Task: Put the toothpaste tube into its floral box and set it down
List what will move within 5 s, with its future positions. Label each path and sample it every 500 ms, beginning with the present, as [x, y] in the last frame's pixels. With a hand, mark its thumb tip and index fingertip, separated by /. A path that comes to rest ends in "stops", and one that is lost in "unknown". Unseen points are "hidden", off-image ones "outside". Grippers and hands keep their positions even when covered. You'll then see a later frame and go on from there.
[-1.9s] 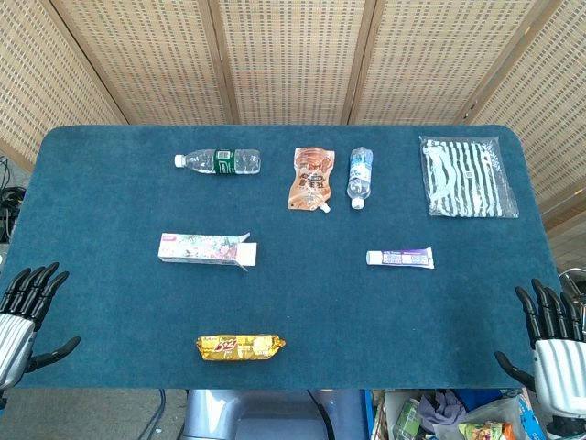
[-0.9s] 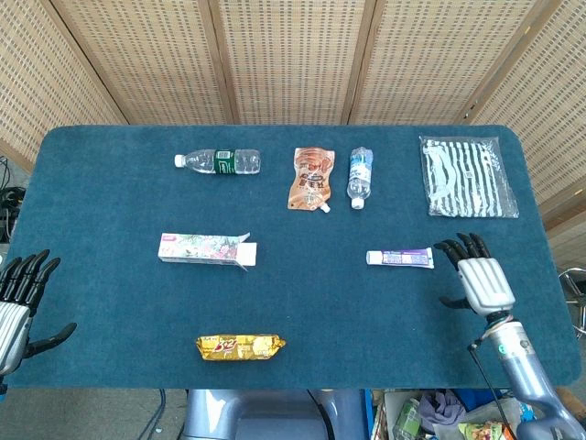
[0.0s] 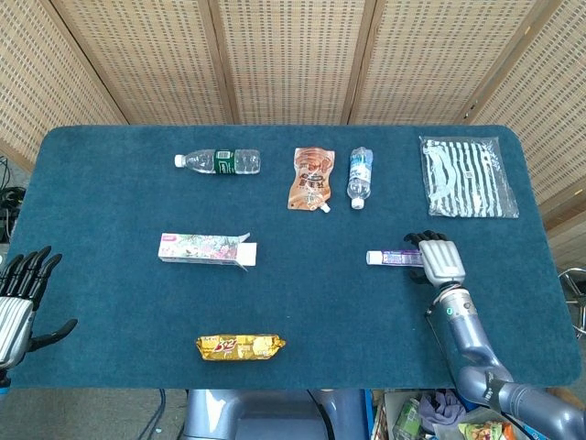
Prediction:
purple and white toothpaste tube: [400, 258] [400, 259] [399, 261] [396, 266] [394, 272] [398, 274] [400, 273] [403, 272] [403, 270] [405, 262] [401, 264]
floral toothpaste box: [206, 249] [206, 249] [206, 249] [206, 249] [206, 249] [206, 249] [203, 254] [212, 249] [253, 236] [302, 240] [317, 242]
left robot hand: [76, 321]/[61, 255] [75, 318]/[59, 253] [76, 317]/[60, 252] [84, 306]/[73, 240] [125, 283]/[137, 222] [181, 274]/[206, 223] [190, 273]/[209, 233] [203, 265]/[221, 229] [237, 249]/[262, 216] [282, 252]/[312, 220] [298, 254]/[329, 222]
right robot hand: [411, 274]/[406, 238] [410, 273]/[405, 244] [408, 273]/[405, 249] [405, 277]/[402, 255] [403, 283]/[401, 260] [407, 285]/[405, 262] [409, 284]/[407, 261] [411, 283]/[408, 260] [412, 281]/[409, 258] [415, 273]/[413, 250] [412, 275]/[409, 251]

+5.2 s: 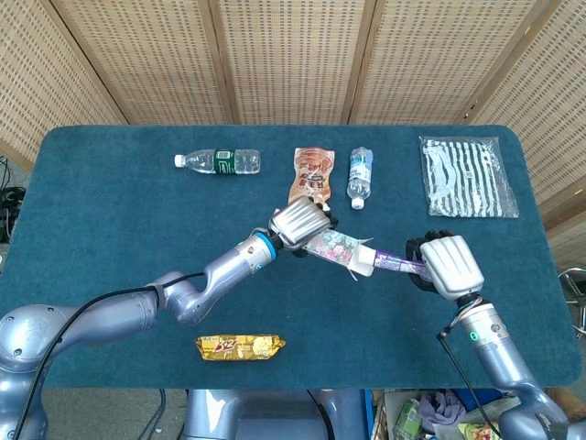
purple and white toothpaste tube: [400, 265] [393, 263] [382, 263] [379, 265] [393, 258] [396, 231] [382, 203] hidden hidden hidden hidden
floral toothpaste box: [323, 242] [330, 244] [336, 248] [343, 254] [353, 253] [356, 238] [347, 220] [342, 227] [327, 241] [285, 243] [275, 246]
left robot hand: [305, 255]/[336, 223] [312, 257]/[343, 223] [319, 261]/[347, 226] [333, 270]/[353, 232] [347, 267]/[357, 229] [348, 254]/[351, 218] [335, 242]/[332, 203] [328, 251]/[329, 209] [315, 258]/[321, 220] [275, 256]/[282, 223] [251, 248]/[263, 191]
right robot hand: [411, 276]/[407, 252] [406, 274]/[402, 251] [400, 275]/[394, 250] [393, 268]/[378, 227] [436, 259]/[424, 193] [484, 259]/[486, 186] [516, 267]/[530, 195] [521, 268]/[537, 197] [515, 268]/[530, 198] [508, 272]/[522, 203] [501, 276]/[513, 207]

